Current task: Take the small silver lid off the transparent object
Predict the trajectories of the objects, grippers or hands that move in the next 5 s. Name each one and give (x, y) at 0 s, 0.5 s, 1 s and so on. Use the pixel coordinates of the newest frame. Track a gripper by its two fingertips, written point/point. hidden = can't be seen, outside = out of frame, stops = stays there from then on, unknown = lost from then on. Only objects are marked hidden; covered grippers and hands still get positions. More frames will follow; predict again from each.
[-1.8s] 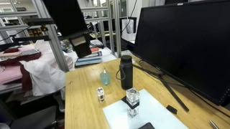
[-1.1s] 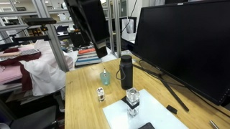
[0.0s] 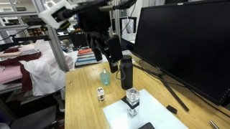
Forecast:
gripper: (114, 71)/(100, 61) (131, 84)/(117, 75) (135, 95)/(122, 85) (134, 95)/(122, 85) (132, 93)/(120, 84) (133, 94)/(121, 85) (137, 93)/(124, 84) (136, 95)/(124, 85) (136, 96)/(125, 86) (134, 94)/(128, 89) (134, 95)/(128, 89)

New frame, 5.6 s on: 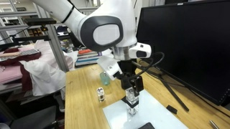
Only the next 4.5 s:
small silver lid: (132, 91) (132, 91) (132, 91) (132, 90) (132, 90) (132, 86) (122, 88) (108, 97) hidden hidden
gripper: (136, 95)/(126, 85) (137, 94)/(126, 83) (135, 94)/(127, 85) (133, 91)/(131, 89) (133, 91)/(132, 89) (133, 87)/(131, 86) (127, 82)/(125, 81) (108, 96)/(107, 95) (94, 108)/(93, 106) (94, 119)/(92, 117)

